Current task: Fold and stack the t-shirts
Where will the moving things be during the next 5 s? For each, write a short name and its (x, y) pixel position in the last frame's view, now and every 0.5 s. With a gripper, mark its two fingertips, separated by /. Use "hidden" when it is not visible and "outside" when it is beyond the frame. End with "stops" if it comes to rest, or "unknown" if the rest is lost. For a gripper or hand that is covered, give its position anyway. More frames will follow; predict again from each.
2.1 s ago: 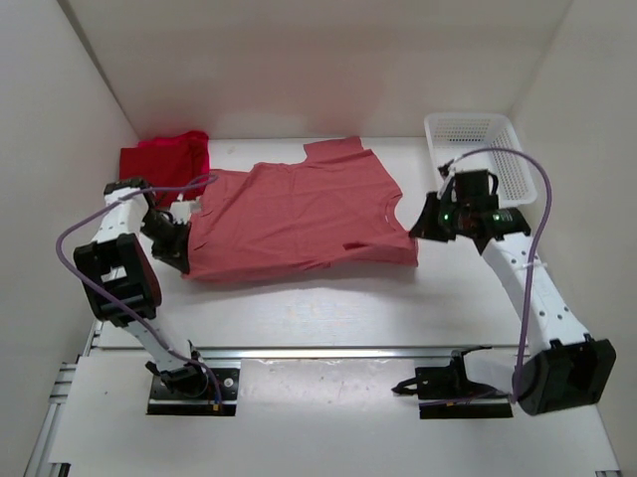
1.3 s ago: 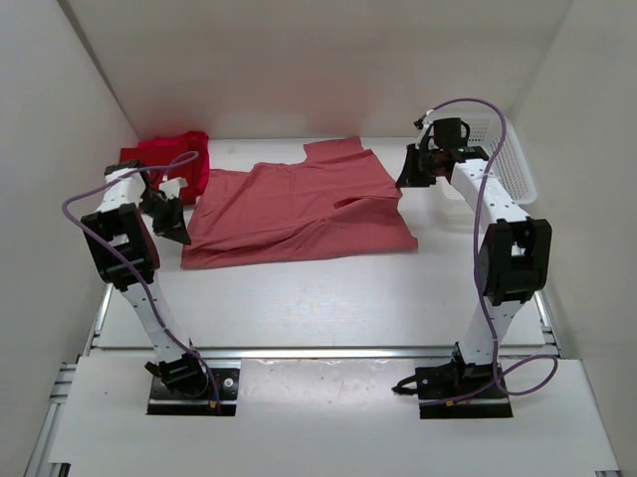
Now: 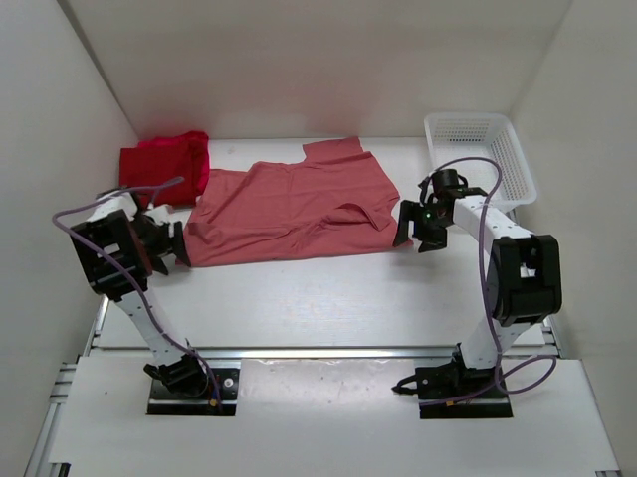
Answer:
salmon pink t-shirt: (302, 209) (302, 209) (301, 209) (303, 226) (306, 245) (308, 252) (308, 252) (312, 250) stops
left gripper: (167, 275)/(190, 266) (173, 266)/(200, 258) (192, 259)/(195, 258) (186, 260)/(195, 260) (179, 260)/(194, 263) (188, 260)/(207, 265) (192, 271)/(204, 273) (183, 278)/(186, 278) (179, 277)/(182, 276) (182, 272)/(186, 271) (253, 232)/(266, 239)
right gripper: (393, 246)/(418, 252) (389, 245)/(413, 253) (394, 244)/(399, 247) (382, 244)/(394, 243) (369, 244)/(391, 239) (362, 258)/(385, 249) (368, 262)/(381, 258) (383, 248)/(386, 249) (385, 217)/(394, 217) (385, 191)/(401, 189) (403, 244)/(421, 247)

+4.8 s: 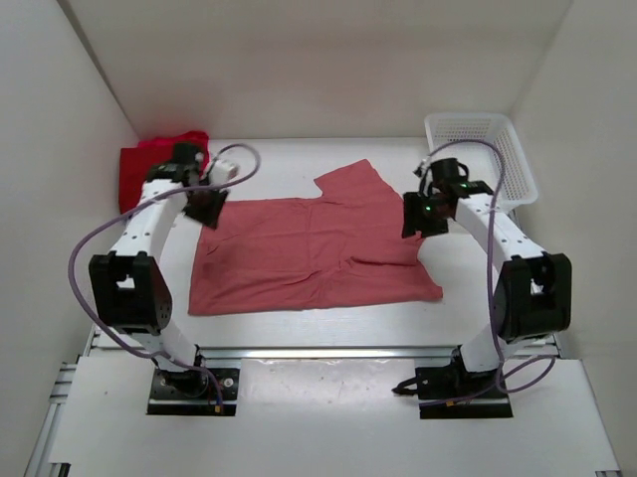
left gripper: (199, 223)/(216, 229) (320, 244)/(329, 252) (336, 248)/(350, 256) (348, 251)/(351, 252) (347, 246)/(350, 247) (342, 238)/(345, 238) (328, 235)/(336, 237) (301, 225)/(321, 234) (203, 250)/(233, 249) (183, 261)/(206, 260) (199, 269)/(209, 269)
right gripper: (402, 237)/(422, 237) (403, 252)/(419, 258) (399, 252)/(415, 257) (402, 251)/(411, 253) (402, 240)/(405, 242) (397, 224)/(400, 226) (398, 220)/(407, 224) (411, 233)/(436, 242) (413, 272)/(439, 288) (409, 279)/(434, 297) (411, 285)/(429, 299)

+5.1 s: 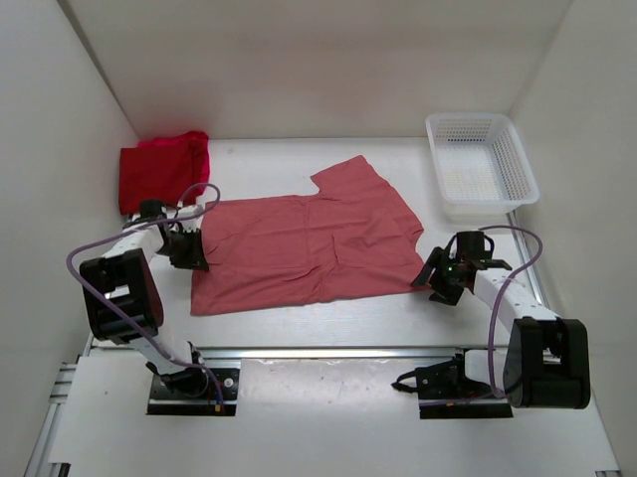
salmon pink t-shirt: (316, 243) (310, 243) (309, 243) (309, 245) (310, 256) (311, 267) (311, 271) (311, 271) (311, 272) (310, 273) (308, 281)
left gripper: (201, 269)/(209, 270) (196, 270)/(199, 270) (172, 276)/(192, 274) (178, 302)/(190, 302) (166, 285)/(179, 287) (153, 269)/(169, 272) (164, 258)/(178, 260) (186, 249)/(194, 249) (207, 240)/(211, 239) (201, 233)/(204, 232) (197, 242)/(200, 241)
right gripper: (411, 285)/(429, 299) (417, 283)/(432, 293) (412, 283)/(426, 294) (413, 286)/(420, 290) (395, 259)/(415, 265) (377, 231)/(410, 240) (369, 217)/(397, 224) (363, 207)/(380, 211) (358, 197)/(363, 198) (360, 197)/(363, 198) (373, 220)/(376, 221)

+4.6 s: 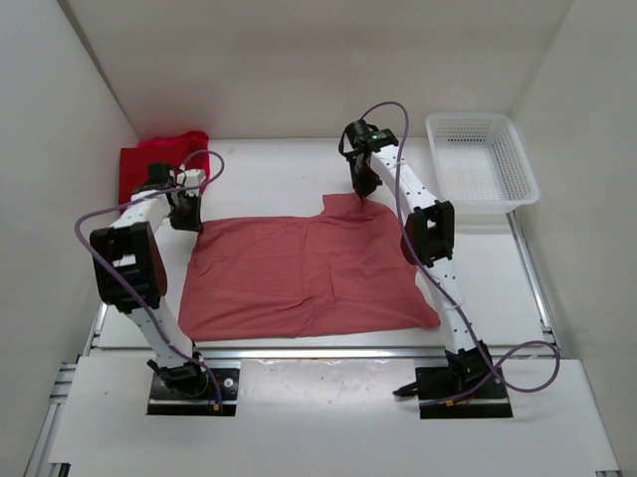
salmon pink t-shirt: (310, 273) (308, 282) (306, 289) (305, 294) stops
left gripper: (199, 233)/(202, 232) (197, 244)/(200, 243) (190, 251)/(193, 250) (187, 259)/(190, 258) (186, 267)/(191, 266) (190, 269)/(197, 266) (194, 270)/(203, 267) (189, 272)/(198, 269) (187, 273)/(196, 270) (190, 269)/(200, 267) (195, 270)/(204, 268)
right gripper: (360, 198)/(363, 198) (376, 224)/(379, 225) (378, 251)/(381, 251) (378, 266)/(381, 267) (374, 276)/(380, 276) (362, 265)/(377, 265) (351, 254)/(375, 254) (360, 281)/(375, 279) (360, 279)/(373, 278) (342, 248)/(361, 246) (344, 255)/(363, 253)

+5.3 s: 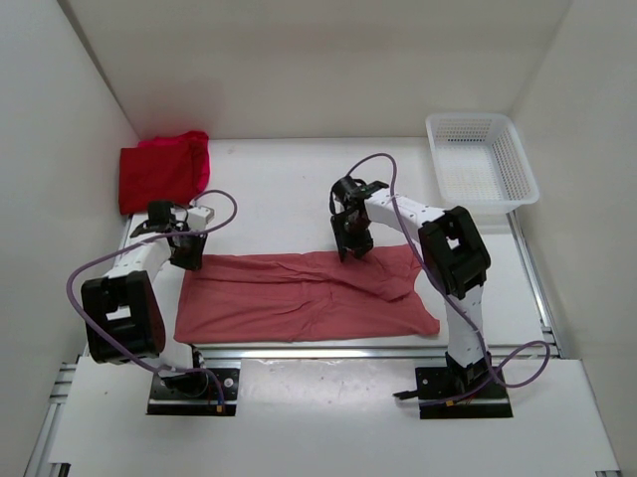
salmon pink t-shirt: (305, 296) (305, 296) (305, 297) (305, 299) (303, 300) (297, 301) (297, 301) (292, 286) (287, 267) (288, 261) (292, 253)
left gripper: (194, 270)/(201, 269) (193, 273)/(197, 272) (190, 283)/(193, 282) (190, 295)/(194, 295) (175, 301)/(189, 299) (160, 290)/(173, 286) (174, 281)/(183, 277) (171, 279)/(180, 277) (163, 281)/(174, 283) (171, 282)/(182, 284) (180, 281)/(191, 285)
right gripper: (341, 260)/(356, 258) (344, 266)/(347, 266) (348, 287)/(351, 287) (349, 301)/(353, 302) (351, 301)/(363, 300) (379, 268)/(386, 270) (382, 262)/(401, 267) (367, 226)/(388, 229) (355, 187)/(376, 188) (371, 185)/(397, 184) (361, 168)/(383, 168)

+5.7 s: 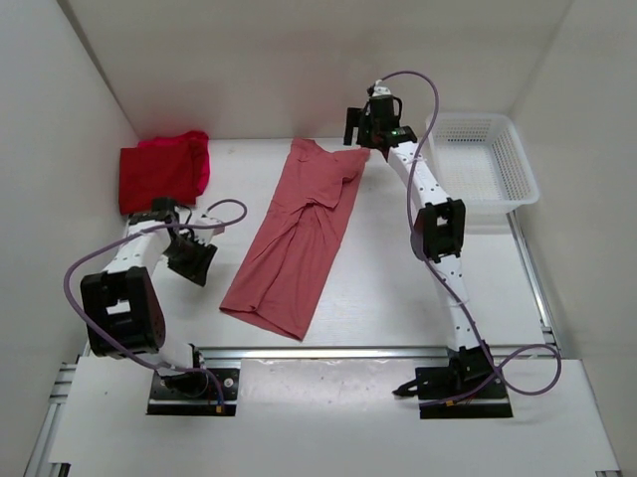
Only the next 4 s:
salmon pink t-shirt: (298, 241) (298, 241) (298, 241) (298, 240) (302, 239) (326, 242) stops
left gripper: (191, 279)/(204, 286) (208, 286)/(222, 291) (212, 289)/(225, 289) (212, 293)/(225, 291) (216, 295)/(228, 293) (240, 302)/(254, 301) (246, 304)/(262, 304) stops
right gripper: (345, 145)/(362, 146) (367, 178)/(387, 176) (321, 306)/(344, 301) (288, 321)/(307, 317) (321, 326)/(326, 327) (372, 323)/(387, 326) (340, 306)/(353, 306) (332, 311)/(340, 311) (332, 320)/(335, 321)

